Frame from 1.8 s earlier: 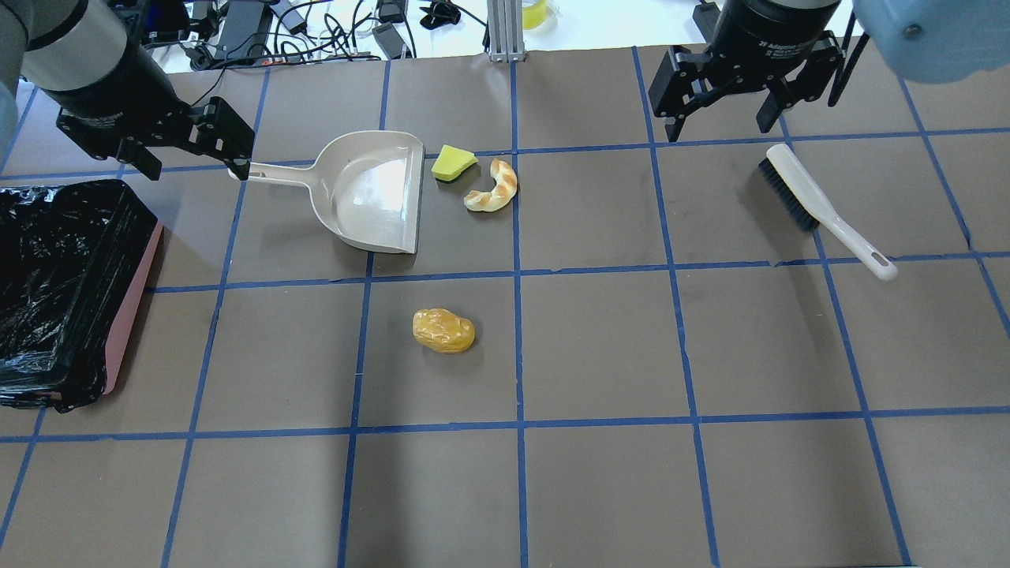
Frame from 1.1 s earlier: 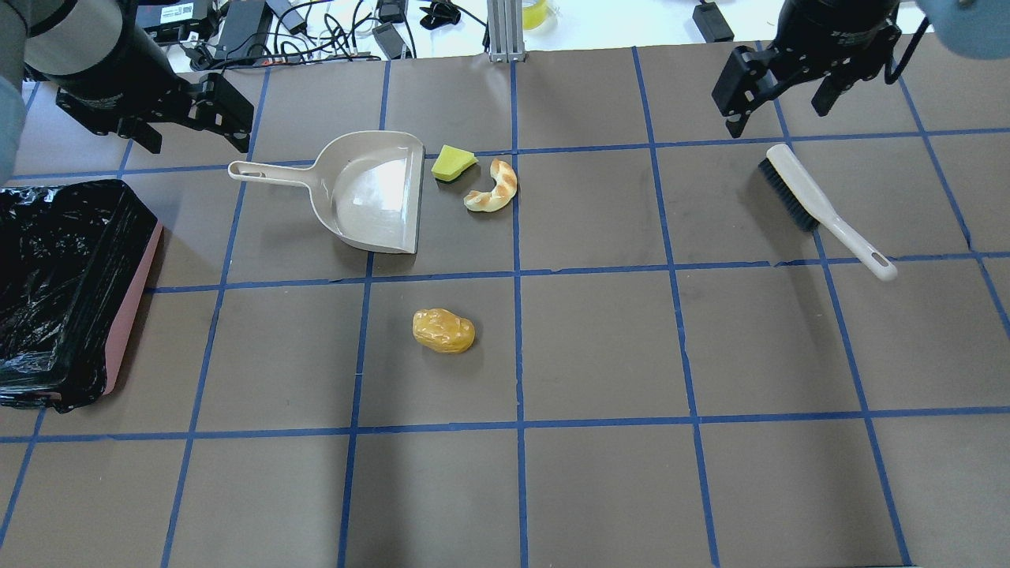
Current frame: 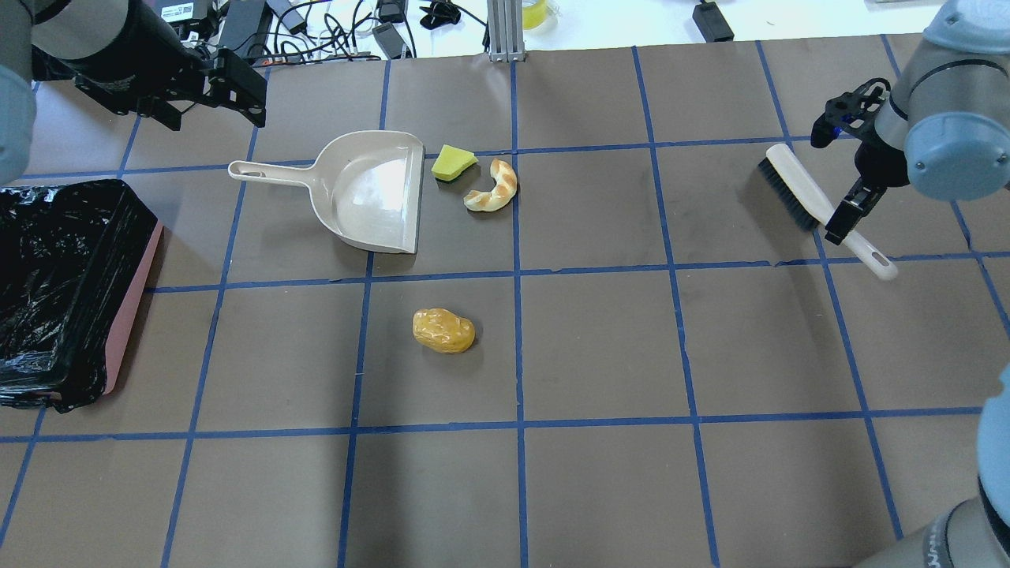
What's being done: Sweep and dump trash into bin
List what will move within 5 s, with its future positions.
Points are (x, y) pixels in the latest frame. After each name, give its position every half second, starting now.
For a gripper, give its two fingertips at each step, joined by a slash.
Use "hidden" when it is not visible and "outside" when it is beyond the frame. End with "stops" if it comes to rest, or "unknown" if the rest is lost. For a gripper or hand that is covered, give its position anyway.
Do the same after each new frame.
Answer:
white hand brush with black bristles: (817, 205) (817, 205) (817, 205) (817, 205) (817, 205) (817, 206) (808, 206) (790, 167) (719, 138) (635, 136) (568, 147)
robot's left gripper: (184, 125)/(262, 121) (205, 121)/(280, 118) (216, 142)/(289, 138) (208, 173)/(280, 144) (191, 200)/(247, 148) (182, 206)/(213, 144) (200, 179)/(213, 123) (230, 182)/(237, 131) (246, 189)/(252, 141) (258, 191)/(263, 144) (267, 196)/(272, 150)
robot's right gripper: (833, 238)/(866, 202) (841, 254)/(874, 222) (858, 278)/(889, 250) (863, 274)/(889, 252) (862, 269)/(883, 251) (863, 267)/(880, 254) (866, 262)/(879, 253) (834, 223)/(851, 216) (739, 196)/(758, 190) (642, 195)/(660, 192) (580, 207)/(597, 203)

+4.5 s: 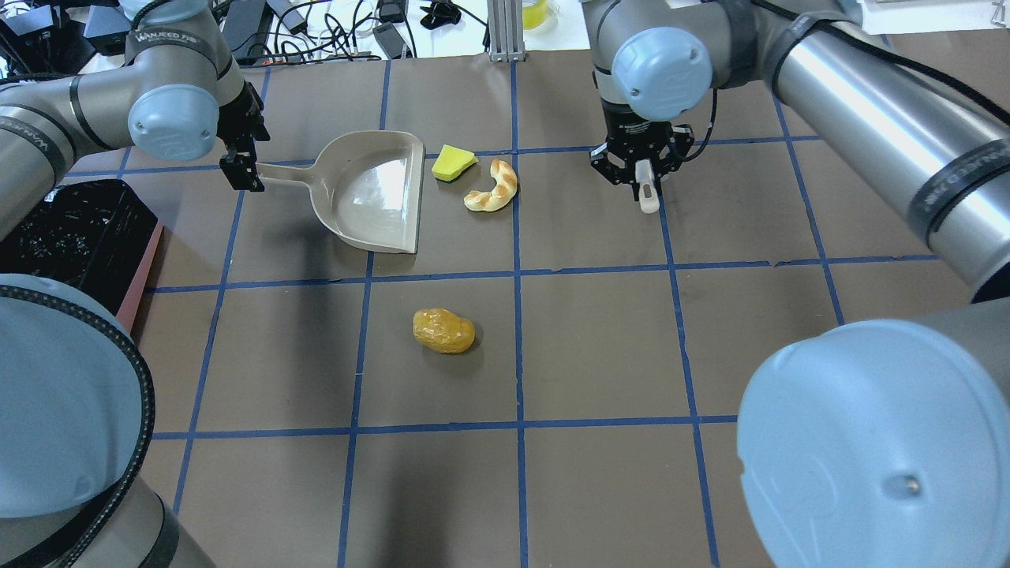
beige dustpan: (357, 189) (357, 189) (357, 189) (357, 186) (358, 184) (360, 186) (361, 186) (360, 185) (354, 185) (345, 226) (338, 286)
white hand brush with black bristles: (634, 136) (567, 147) (526, 168) (491, 185) (463, 196) (443, 196) (417, 200) (410, 198) (470, 181) (507, 250) (501, 316)
yellow sponge piece: (453, 163) (453, 163) (453, 163) hidden hidden hidden hidden hidden (362, 166) (354, 203) (348, 259)
curved croissant: (494, 188) (494, 188) (494, 188) hidden hidden (432, 192) hidden (374, 206) (366, 212) (356, 251) (348, 311)
robot's left gripper: (258, 191)/(263, 144) (267, 196)/(272, 150) (273, 206)/(277, 165) (287, 198)/(288, 182) (283, 195)/(284, 179) (288, 198)/(289, 182) (289, 198)/(290, 182) (287, 197)/(289, 181) (278, 189)/(280, 173) (264, 226)/(269, 209) (250, 286)/(255, 268)
robot's right gripper: (641, 196)/(659, 192) (579, 207)/(596, 203) (535, 226)/(551, 223) (500, 247)/(516, 244) (467, 252)/(483, 249) (455, 253)/(470, 250) (416, 258)/(432, 256) (409, 255)/(426, 252) (483, 247)/(502, 242) (525, 320)/(546, 318) (499, 375)/(519, 380)

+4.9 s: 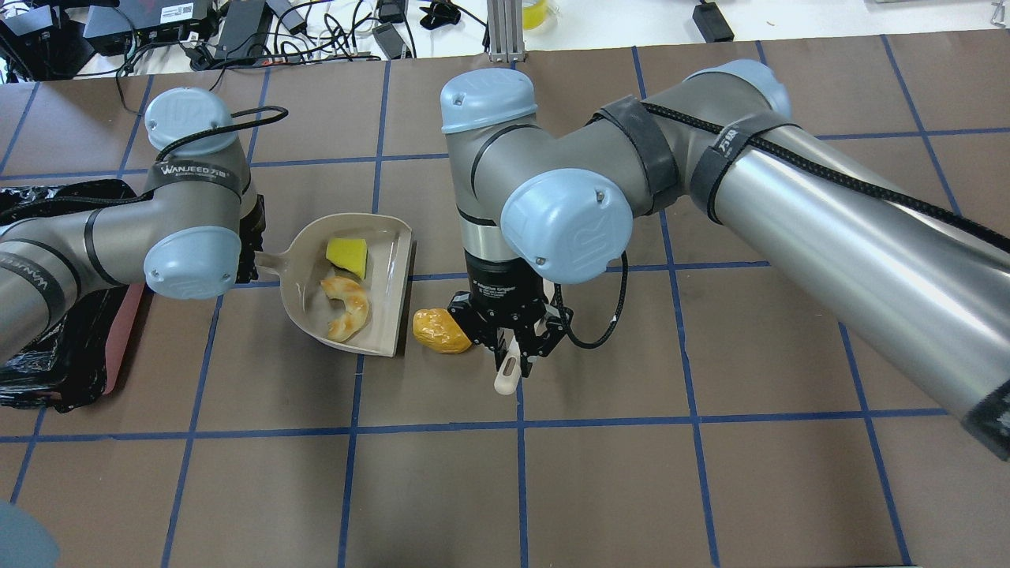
beige dustpan: (338, 282) (338, 304) (339, 318) (341, 315) (345, 311) (348, 278) (322, 216) (211, 175) (83, 215) (19, 243) (3, 238)
white hand brush with black bristles: (508, 312) (461, 337) (426, 345) (415, 316) (409, 285) (507, 225) (671, 163) (783, 146) (821, 163) (821, 186) (817, 194)
yellow sponge piece: (347, 256) (351, 278) (352, 294) (346, 297) (341, 298) (341, 265) (312, 206) (203, 169) (67, 202) (10, 224) (0, 222)
curved croissant: (347, 308) (354, 331) (359, 347) (362, 345) (365, 342) (367, 307) (342, 246) (230, 211) (83, 253) (12, 276) (0, 271)
orange-yellow potato-like lump: (443, 330) hidden hidden hidden (368, 267) (370, 233) (342, 173) (230, 133) (99, 171) (35, 199) (13, 197)
robot's left gripper: (253, 279)/(258, 260) (253, 319)/(256, 300) (262, 332)/(265, 313) (264, 332)/(267, 313) (266, 325)/(269, 306) (272, 300)/(274, 280) (236, 236)/(236, 216) (123, 207)/(125, 186) outside outside outside
robot's right gripper: (505, 368)/(526, 373) (448, 406)/(466, 413) (408, 397)/(426, 403) (382, 367)/(400, 370) (407, 354)/(426, 354) (497, 282)/(519, 283) (675, 223)/(697, 222) (803, 207)/(823, 205) (849, 220)/(868, 218) (843, 243)/(861, 242) (839, 251)/(858, 250)

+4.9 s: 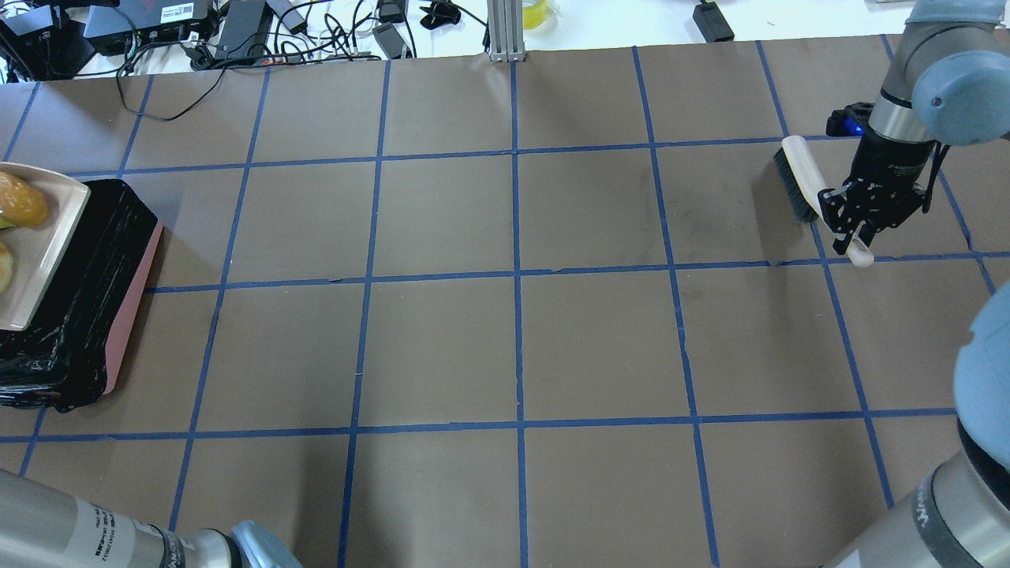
beige dustpan: (3, 241) (3, 220) (4, 200) (3, 183) (2, 170) (2, 152) (3, 137) (5, 130) (20, 126) (85, 122) (180, 144)
yellow sponge piece: (0, 222) hidden hidden (93, 243) stops
curved croissant: (0, 271) hidden hidden (33, 316) (36, 335) (36, 339) (36, 339) (36, 339) (36, 339) (36, 339) hidden
orange-yellow potato-like lump: (14, 199) (9, 188) (20, 230) (52, 324) hidden hidden hidden hidden hidden hidden hidden
robot's left gripper: outside outside outside outside outside outside outside outside outside outside (121, 120)/(129, 100)
robot's right gripper: (840, 251)/(858, 249) (837, 253)/(855, 252) (832, 255)/(850, 254) (827, 257)/(850, 256) (827, 255)/(853, 253) (837, 220)/(871, 217) (816, 137)/(894, 129) (725, 128)/(815, 124) (706, 113)/(797, 112) (703, 98)/(794, 97) (701, 99)/(791, 97)

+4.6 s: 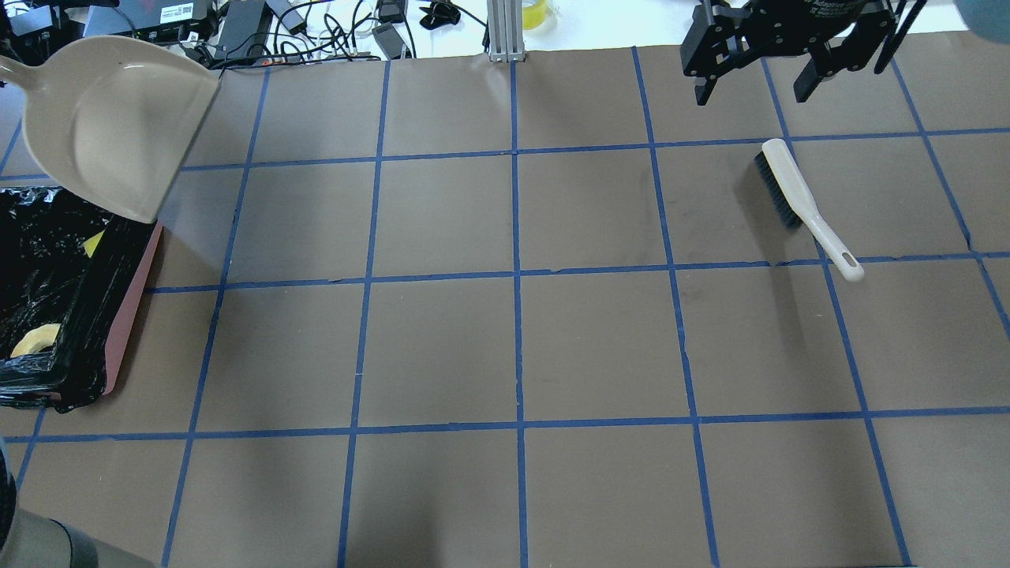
beige dustpan: (104, 121) (211, 153) (316, 184) (334, 197) (347, 199) (350, 197) (352, 197) (364, 193) (359, 191) stops
robot's left gripper: (5, 85)/(16, 63) (158, 140)/(164, 120) (234, 187)/(238, 170) (255, 203)/(259, 187) (271, 203)/(275, 188) (273, 200)/(277, 184) (275, 201)/(279, 185) (292, 203)/(295, 187) (287, 200)/(290, 184) (283, 198)/(287, 182) (262, 198)/(271, 170)
robot's right gripper: (702, 98)/(793, 95) (700, 99)/(790, 98) (700, 109)/(791, 108) (701, 113)/(791, 112) (701, 114)/(791, 112) (703, 115)/(792, 113) (703, 118)/(792, 116) stops

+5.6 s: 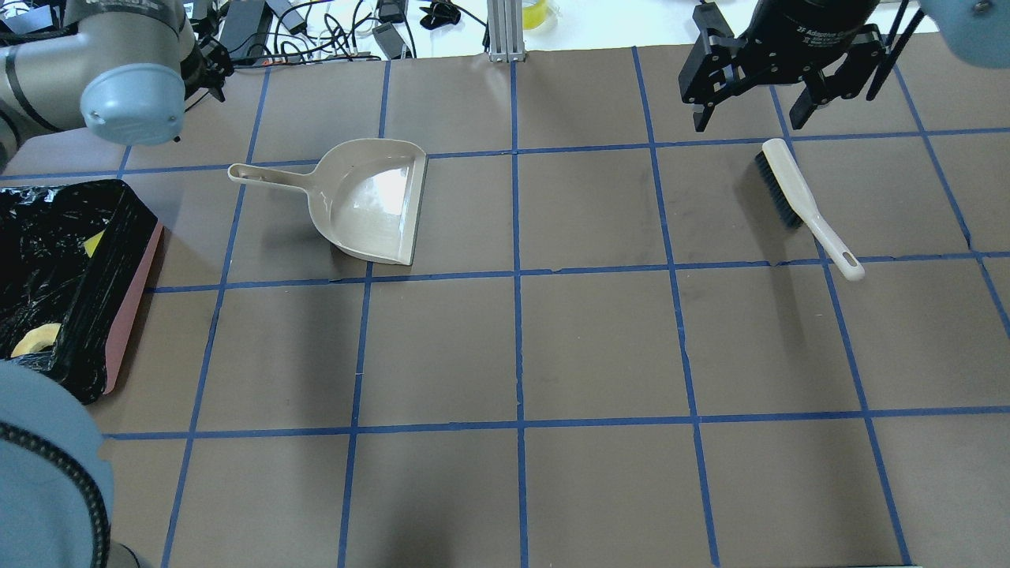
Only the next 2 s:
robot's left gripper: (177, 138)/(216, 104) (97, 110)/(176, 88) (115, 170)/(200, 147) (159, 188)/(242, 170) (231, 207)/(313, 196)

